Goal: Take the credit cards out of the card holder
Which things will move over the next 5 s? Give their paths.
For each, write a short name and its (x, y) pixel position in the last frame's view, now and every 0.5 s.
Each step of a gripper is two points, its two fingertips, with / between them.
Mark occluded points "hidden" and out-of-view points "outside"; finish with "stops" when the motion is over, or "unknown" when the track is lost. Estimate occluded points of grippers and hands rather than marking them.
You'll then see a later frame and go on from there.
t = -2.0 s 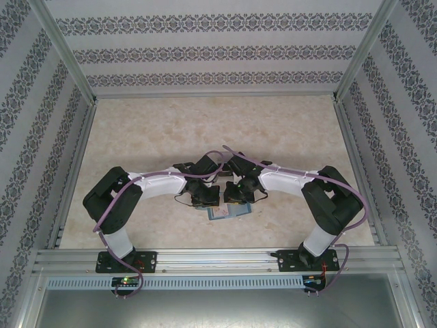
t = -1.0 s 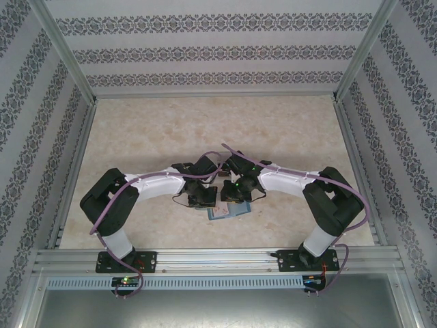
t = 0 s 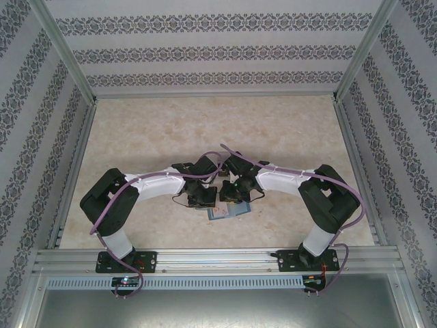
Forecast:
robot's right gripper: (222, 201)/(226, 201) (223, 201)/(225, 201) (224, 199)/(229, 200) (226, 198)/(231, 199) (226, 201)/(231, 202) (228, 200)/(233, 200) (227, 198)/(231, 199) (225, 200)/(230, 201) (228, 198)/(233, 198) stops

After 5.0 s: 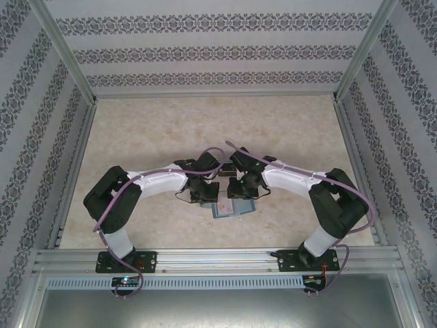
robot's right gripper: (231, 197)/(236, 197) (230, 197)/(235, 198) (227, 197)/(231, 198) (226, 201)/(231, 202) (227, 198)/(232, 199) (230, 197)/(235, 198) (225, 195)/(230, 196) (225, 196)/(229, 197) stops

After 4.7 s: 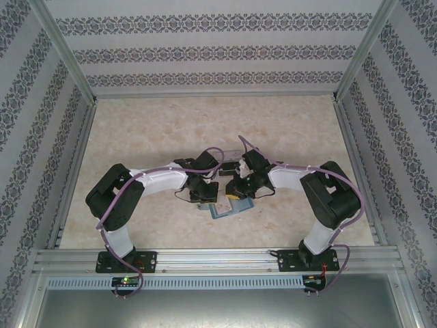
white card with pink pattern: (223, 202) (225, 201) (227, 200) (232, 198) (237, 197) (234, 198) (232, 199) (232, 200) (230, 201) (228, 202) hidden
robot's left gripper: (214, 202)/(214, 202) (214, 202)/(214, 202) (214, 202)/(214, 202) (214, 202)/(214, 202) (213, 201)/(213, 201) (212, 201)/(213, 201) (212, 199)/(213, 199) (211, 199)/(213, 199) (210, 200)/(213, 199) (210, 200)/(213, 199) (200, 199)/(202, 198)
robot's right gripper: (225, 195)/(226, 196) (226, 194)/(226, 194) (232, 192)/(232, 192) (240, 186)/(240, 186) (238, 186)/(239, 186) (236, 188)/(236, 188) (232, 188)/(232, 188) (231, 190)/(231, 190) (228, 193)/(232, 193) (228, 195)/(229, 195) (231, 182)/(231, 182)

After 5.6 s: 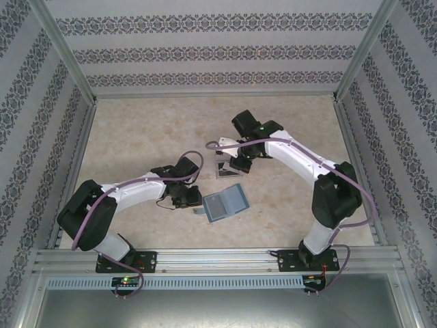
black credit card: (229, 168) (229, 168) (229, 168) (229, 168) (229, 168) (229, 168) hidden hidden hidden hidden (214, 202)
robot's left gripper: (195, 204)/(199, 204) (191, 207)/(198, 206) (194, 212)/(202, 210) (198, 212)/(200, 211) (198, 205)/(198, 205) (192, 202)/(197, 201) (195, 192)/(201, 191) (197, 203)/(197, 203) (196, 207)/(196, 207) (194, 204)/(194, 204) (193, 200)/(193, 200)
robot's right gripper: (233, 166)/(233, 165) (227, 154)/(227, 154) (227, 154)/(227, 154) (228, 154)/(228, 151) (232, 150)/(233, 146) (230, 168)/(231, 167) (222, 188)/(223, 188) (215, 196)/(217, 196) (205, 200)/(208, 200) (207, 201)/(212, 202) (211, 202)/(220, 202)

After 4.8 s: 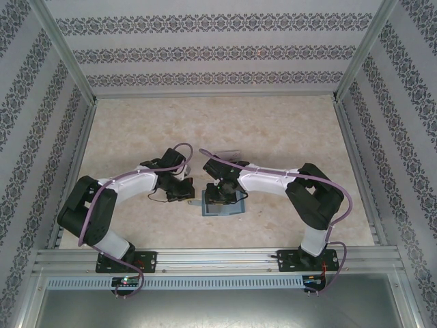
robot's left gripper: (193, 197)/(193, 197) (193, 201)/(193, 201) (193, 200)/(193, 200) (201, 201)/(201, 201) (199, 207)/(199, 207) (199, 208)/(199, 208) (199, 207)/(199, 207) (199, 207)/(199, 207) (199, 207)/(199, 207) (197, 208)/(197, 208) (194, 205)/(194, 205)
robot's right gripper: (209, 202)/(217, 202) (213, 203)/(224, 202) (215, 204)/(226, 202) (214, 200)/(222, 200) (208, 201)/(216, 201) (209, 203)/(219, 203) (219, 201)/(229, 200) (227, 201)/(238, 199) (236, 200)/(238, 200) (241, 202)/(247, 200) (246, 200)/(252, 198)

